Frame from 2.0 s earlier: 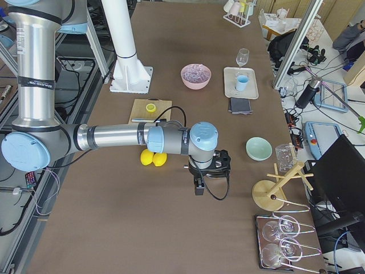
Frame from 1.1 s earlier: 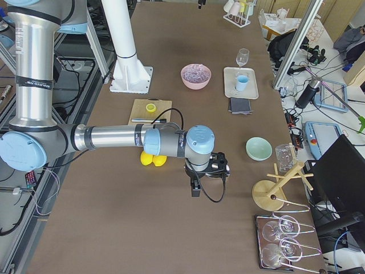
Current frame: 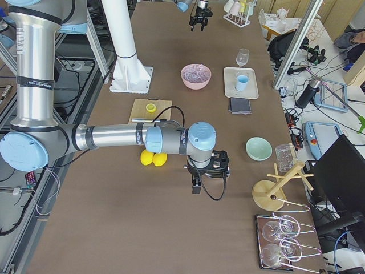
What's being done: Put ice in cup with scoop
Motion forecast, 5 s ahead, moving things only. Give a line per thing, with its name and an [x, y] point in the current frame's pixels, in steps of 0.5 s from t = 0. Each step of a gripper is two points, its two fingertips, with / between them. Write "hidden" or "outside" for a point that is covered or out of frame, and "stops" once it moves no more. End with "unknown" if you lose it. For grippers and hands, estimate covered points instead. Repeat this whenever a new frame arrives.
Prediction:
metal scoop: [212, 169] [212, 169] [212, 169] [212, 169] [212, 169] [212, 169] [212, 169] [212, 168] [212, 168] [212, 159] [212, 150]
robot's left gripper: [201, 32]/[192, 32] [200, 40]/[190, 39] [199, 42]/[189, 41] [199, 45]/[188, 44] [196, 57]/[185, 56] [196, 66]/[184, 66] [197, 68]/[185, 68] stops
robot's right gripper: [196, 169]/[196, 189] [199, 161]/[198, 179] [199, 161]/[197, 178] [198, 158]/[196, 174] [195, 159]/[193, 174] [192, 162]/[191, 176] [191, 165]/[190, 173] [191, 165]/[190, 170] [190, 165]/[189, 168] [187, 158]/[188, 161] [191, 157]/[192, 160]

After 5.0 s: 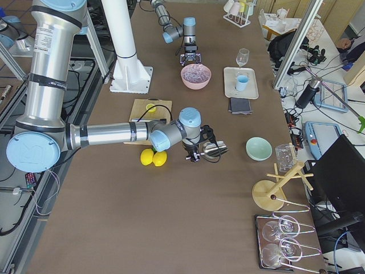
metal scoop: [212, 151] [211, 133] [210, 116] [205, 100] [198, 91] [193, 84] [194, 80] [195, 76] stops
robot's right gripper: [190, 157]/[192, 160] [191, 150]/[194, 153] [197, 129]/[200, 131] [194, 106]/[198, 107] [190, 97]/[194, 98] [187, 90]/[191, 90] [190, 75]/[194, 76] [193, 71]/[197, 71] [193, 73]/[197, 73] stops

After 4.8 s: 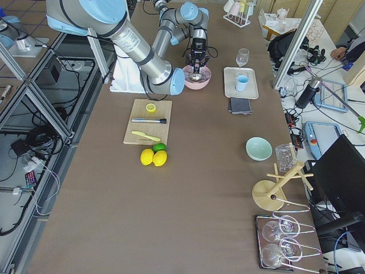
robot's right gripper: [194, 74]/[198, 75] [196, 74]/[199, 74] [197, 76]/[200, 76] [197, 79]/[200, 79] [195, 82]/[199, 82] [195, 84]/[199, 84] [195, 85]/[198, 85] [192, 86]/[196, 86] [192, 88]/[195, 88] stops

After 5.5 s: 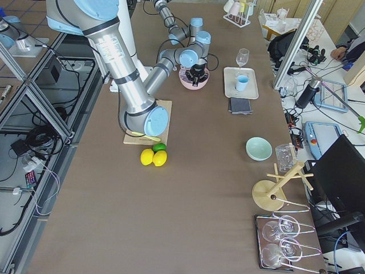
metal scoop: [195, 76] [198, 74] [205, 76] [213, 77] [221, 79] [235, 79] [238, 79] stops
robot's left gripper: [203, 70]/[191, 70] [203, 70]/[191, 70] [203, 70]/[191, 70] [203, 69]/[191, 70] [206, 66]/[194, 67] [208, 63]/[196, 64] [206, 58]/[194, 58] [200, 52]/[188, 51] [201, 44]/[189, 44] [208, 31]/[196, 32] [213, 12]/[204, 13]
robot's right gripper: [193, 86]/[196, 86] [195, 83]/[199, 84] [196, 84]/[199, 84] [200, 85]/[204, 86] [214, 88]/[217, 89] [225, 87]/[228, 88] [231, 86]/[234, 87] [230, 86]/[233, 88] [230, 85]/[233, 86] [230, 83]/[234, 84] [231, 81]/[234, 82]

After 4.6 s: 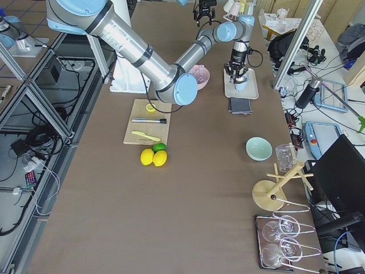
metal scoop: [240, 78] [240, 78] [240, 77] [240, 77] [239, 80] [237, 86] [231, 110] [223, 135] [219, 142] [214, 148] [211, 151]
robot's left gripper: [209, 28]/[198, 30] [212, 10]/[205, 11] [210, 2]/[207, 4] outside outside outside outside outside outside outside/[201, 3] outside/[202, 4]
robot's right gripper: [230, 83]/[234, 84] [231, 81]/[234, 82] [231, 80]/[235, 81] [232, 80]/[235, 80] [231, 80]/[235, 81] [228, 88]/[231, 89] [209, 111]/[211, 114] [201, 134]/[201, 138] [198, 142]/[197, 146] [193, 145]/[193, 148] [192, 147]/[191, 150]

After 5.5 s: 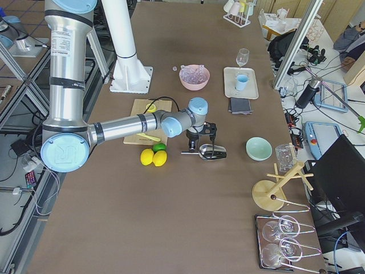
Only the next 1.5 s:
robot's right gripper: [191, 139]/[190, 152] [192, 139]/[193, 154] [193, 151]/[196, 169] [187, 166]/[189, 186]

